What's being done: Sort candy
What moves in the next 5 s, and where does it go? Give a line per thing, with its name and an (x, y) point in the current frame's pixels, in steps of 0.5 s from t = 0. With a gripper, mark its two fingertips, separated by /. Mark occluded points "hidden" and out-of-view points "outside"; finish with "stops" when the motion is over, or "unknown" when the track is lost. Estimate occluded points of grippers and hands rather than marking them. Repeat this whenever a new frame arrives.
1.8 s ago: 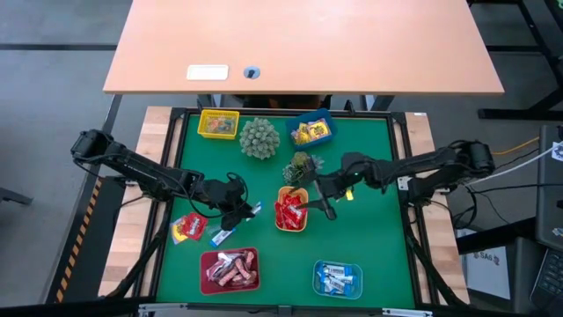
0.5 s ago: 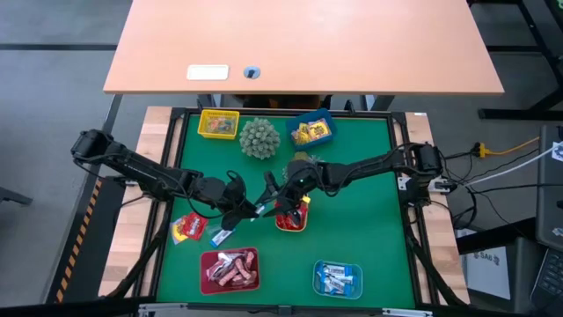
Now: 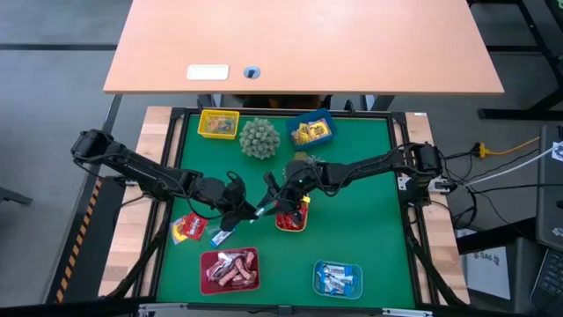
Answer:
blue and white candy bar: (258, 214) (259, 214) (259, 213) (277, 212) (324, 255) (327, 260) (331, 265) (333, 269) stops
robot's left gripper: (258, 213)/(258, 217) (257, 213)/(258, 217) (258, 210)/(258, 216) (258, 209)/(258, 216) (257, 209)/(258, 216) (254, 212)/(255, 220) (242, 215)/(243, 223) (227, 208)/(230, 215) (212, 167)/(215, 177) (194, 173)/(196, 182) (194, 174)/(196, 183)
robot's right gripper: (264, 214)/(258, 206) (262, 212)/(260, 209) (262, 212)/(261, 210) (280, 211)/(279, 209) (326, 251)/(324, 249) (342, 270)/(341, 268) (346, 273)/(339, 266) (344, 269)/(336, 260) (345, 263)/(337, 254) stops

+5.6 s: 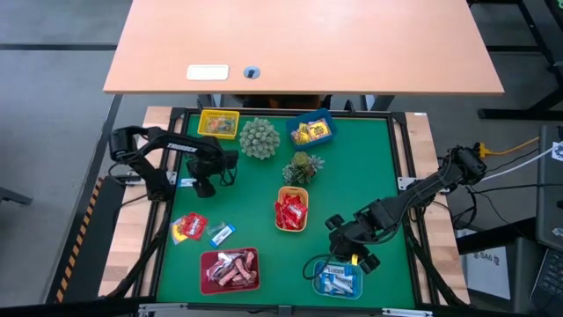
blue and white candy bar: (190, 182) (190, 183) (194, 187) (212, 194) (238, 202) (263, 210) (274, 221) (282, 225) (289, 229) stops
robot's left gripper: (192, 178)/(195, 186) (194, 180)/(196, 188) (195, 184)/(196, 188) (215, 190)/(216, 194) (240, 197)/(241, 201) (262, 212)/(262, 216) (274, 221)/(273, 226) (284, 227)/(282, 231) (291, 228)/(289, 233) stops
robot's right gripper: (345, 259)/(337, 250) (345, 259)/(337, 250) (345, 259)/(337, 250) (345, 259)/(337, 250) (335, 250)/(327, 242) (320, 248)/(312, 241) (311, 242)/(303, 235) (298, 233)/(291, 225) (295, 231)/(289, 223) (292, 233)/(286, 225) (290, 231)/(288, 229)

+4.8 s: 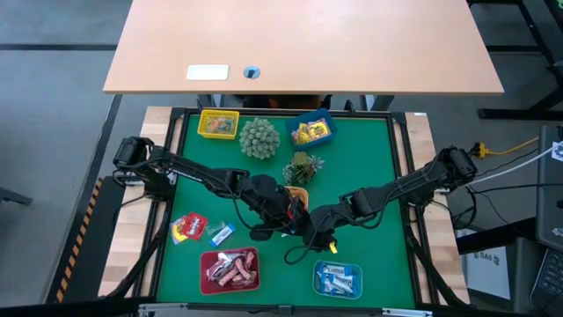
blue and white candy bar: (289, 229) (290, 229) (310, 238) (332, 269) (337, 277) stops
robot's left gripper: (293, 229)/(291, 234) (295, 226)/(292, 233) (294, 226)/(292, 234) (292, 233)/(290, 241) (293, 232)/(290, 240) (269, 216)/(267, 225) (215, 207)/(216, 215) (194, 218)/(196, 226) (196, 227)/(198, 235) stops
robot's right gripper: (290, 231)/(287, 228) (290, 230)/(289, 228) (305, 237)/(304, 235) (341, 276)/(339, 274) (343, 279)/(339, 273) (347, 280)/(339, 268) (346, 275)/(338, 264) (345, 272)/(337, 261) stops

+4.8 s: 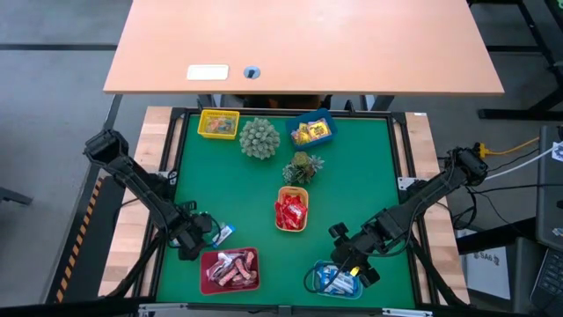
red candy packet: hidden hidden (199, 223) hidden hidden hidden hidden (201, 226) (206, 226) (216, 225) (253, 218)
robot's left gripper: (196, 230)/(196, 238) (198, 229)/(198, 234) (205, 233)/(205, 233) (207, 230)/(207, 230) (205, 229)/(206, 233) (204, 227)/(205, 236) (197, 228)/(198, 238) (196, 225)/(196, 233) (201, 234)/(201, 234) (213, 232)/(213, 232) (256, 220)/(256, 220)
robot's right gripper: (343, 271)/(336, 259) (340, 268)/(334, 256) (338, 266)/(332, 254) (338, 266)/(332, 254) (338, 266)/(332, 254) (338, 266)/(332, 254) (339, 266)/(332, 254) (339, 266)/(332, 254) (339, 266)/(332, 253) (343, 253)/(337, 241) (336, 237)/(331, 225)

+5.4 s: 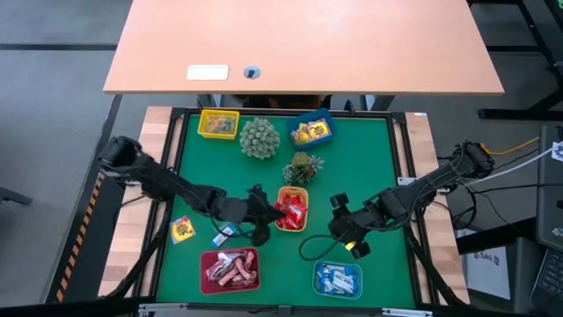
red candy packet: (281, 211) (293, 210) stops
robot's left gripper: (284, 214)/(284, 214) (301, 215)/(301, 215) (299, 214)/(299, 214) (298, 210)/(299, 215) (296, 205)/(297, 211) (267, 204)/(268, 211) (213, 236)/(214, 242) (184, 241)/(186, 247) (171, 236)/(174, 242) (175, 237)/(177, 242) (177, 237)/(178, 240)

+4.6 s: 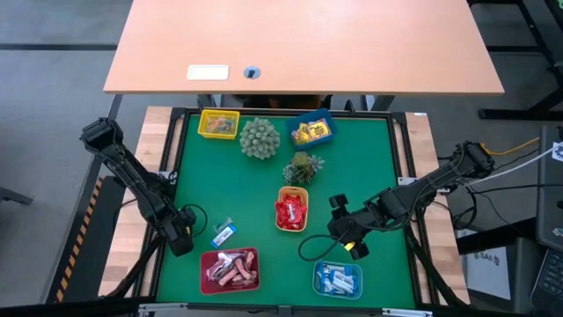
yellow candy packet: (182, 230) hidden (205, 226) (217, 212) (240, 197) (251, 175) (252, 166) (254, 165) (261, 161) (285, 142) (304, 127)
clear-wrapped green candy: (223, 225) (223, 225) (223, 225) (229, 222) (236, 221) stops
robot's left gripper: (174, 238)/(177, 243) (178, 238)/(179, 239) (193, 238)/(193, 238) (215, 221)/(215, 221) (241, 209)/(241, 209) (258, 184)/(258, 184) (259, 175)/(259, 175) (260, 175)/(260, 175) (261, 178)/(261, 181) (260, 180)/(262, 186) (262, 192)/(262, 199)
robot's right gripper: (333, 238)/(328, 226) (333, 238)/(328, 226) (333, 238)/(328, 226) (332, 238)/(328, 226) (313, 225)/(312, 212) (282, 199)/(284, 186) (259, 175)/(263, 163) (257, 171)/(258, 168) (265, 159)/(265, 159) (309, 118)/(309, 117) (314, 118)/(316, 114)

